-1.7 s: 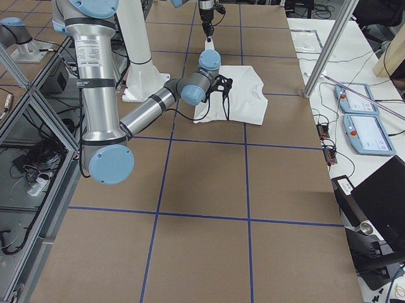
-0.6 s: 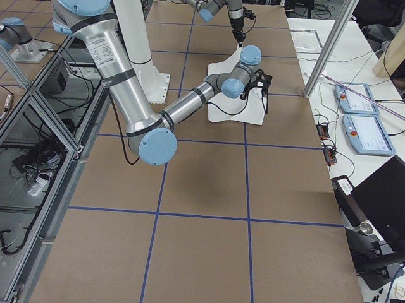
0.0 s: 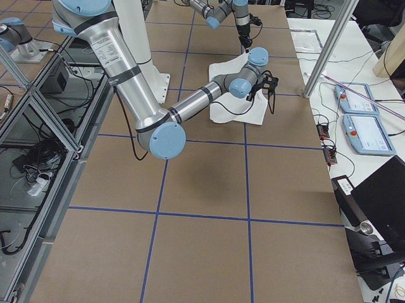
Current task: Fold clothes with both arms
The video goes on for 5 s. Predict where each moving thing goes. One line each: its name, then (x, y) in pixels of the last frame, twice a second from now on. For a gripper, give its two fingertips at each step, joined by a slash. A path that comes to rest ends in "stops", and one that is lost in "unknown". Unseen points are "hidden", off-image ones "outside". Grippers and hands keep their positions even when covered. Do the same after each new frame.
robot's left gripper: (247, 53)/(247, 53) (251, 59)/(252, 59) (255, 61)/(255, 61) (256, 61)/(256, 62) (255, 61)/(257, 62) (253, 57)/(260, 61) (252, 52)/(259, 56) (251, 49)/(258, 52) stops
robot's right gripper: (252, 99)/(252, 99) (257, 101)/(257, 101) (262, 101)/(262, 102) (263, 103)/(262, 104) (261, 104)/(260, 107) (260, 98)/(255, 110) (238, 101)/(234, 113) (224, 107)/(221, 119) (219, 109)/(216, 121) (217, 112)/(216, 119) (215, 117)/(215, 118)

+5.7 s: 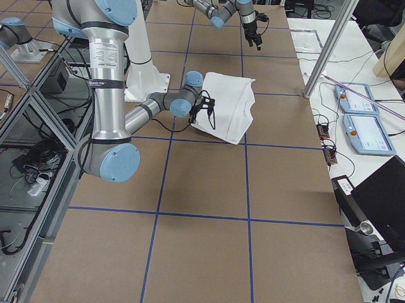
white shirt: (225, 106) (201, 115) (193, 116) (187, 117) (185, 117) (185, 117) (185, 117) (185, 117) (185, 117) (186, 117) (191, 113)
robot's left gripper: (252, 47)/(259, 51) (252, 46)/(259, 49) (252, 45)/(259, 47) (251, 45)/(258, 48) (232, 59)/(237, 62) (204, 74)/(210, 79) (195, 78)/(199, 84) (193, 80)/(197, 85) (194, 81)/(198, 86) (197, 84)/(198, 85) (201, 83)/(201, 83)
robot's right gripper: (194, 122)/(193, 123) (161, 123)/(160, 124) (142, 119)/(141, 121) (153, 109)/(149, 119) (193, 90)/(187, 104) (213, 81)/(207, 96) (216, 80)/(209, 95) (216, 80)/(209, 95) (216, 81)/(209, 96) stops

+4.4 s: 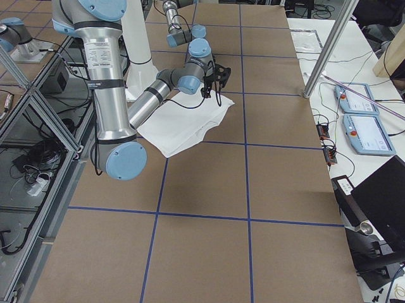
white shirt: (185, 117) (190, 113) (196, 109) (206, 105) (219, 99) (230, 95) stops
robot's left gripper: (197, 83)/(198, 85) (200, 83)/(200, 83) (213, 78)/(213, 78) (229, 71)/(229, 72) (245, 71)/(246, 71) (262, 73)/(262, 73) (268, 75)/(268, 75) (269, 68)/(274, 71) (265, 55)/(269, 58) (256, 45)/(258, 47) (253, 40)/(255, 42)
robot's right gripper: (216, 82)/(210, 97) (217, 83)/(210, 98) (220, 84)/(213, 99) (223, 82)/(216, 97) (225, 79)/(219, 94) (226, 77)/(220, 92) (227, 77)/(220, 92) (229, 80)/(223, 94) (237, 83)/(233, 96) (243, 87)/(240, 99) (254, 89)/(253, 100)

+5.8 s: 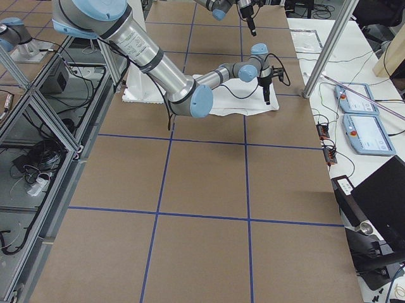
robot's right gripper: (268, 95)/(268, 105) (269, 99)/(270, 109) (267, 103)/(269, 112) (266, 104)/(268, 113) (266, 104)/(268, 113) (266, 104)/(268, 113) (266, 104)/(268, 113) (265, 106)/(268, 114) (266, 107)/(268, 116) (269, 112)/(273, 120) (270, 113)/(274, 122)

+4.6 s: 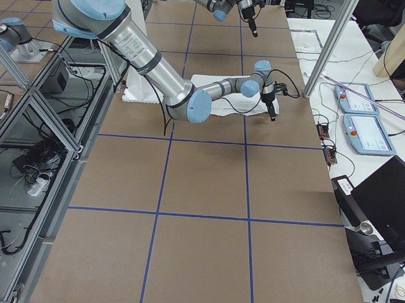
robot's right gripper: (270, 112)/(273, 121) (270, 112)/(274, 121) (270, 101)/(273, 110) (262, 100)/(265, 109) (256, 102)/(259, 111) (254, 105)/(257, 114) (252, 108)/(255, 117) (251, 113)/(254, 122) (251, 112)/(255, 121) (251, 104)/(255, 113) (244, 101)/(247, 110)

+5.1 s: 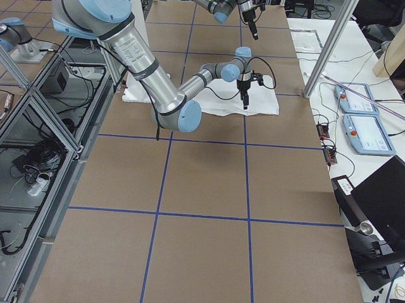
robot's left gripper: (255, 38)/(256, 40) (255, 38)/(257, 40) (256, 38)/(257, 40) (255, 39)/(257, 41) (255, 39)/(256, 41) (255, 39)/(257, 41) (252, 39)/(253, 41) (231, 45)/(234, 46) (203, 66)/(208, 68) (189, 73)/(195, 77) (189, 76)/(194, 80)
robot's right gripper: (242, 101)/(245, 109) (236, 102)/(238, 110) (232, 105)/(234, 114) (225, 108)/(227, 116) (222, 114)/(224, 122) (220, 111)/(223, 119) (217, 98)/(220, 108) (211, 87)/(213, 98) (211, 79)/(212, 92) (213, 78)/(214, 90) (213, 77)/(214, 90)

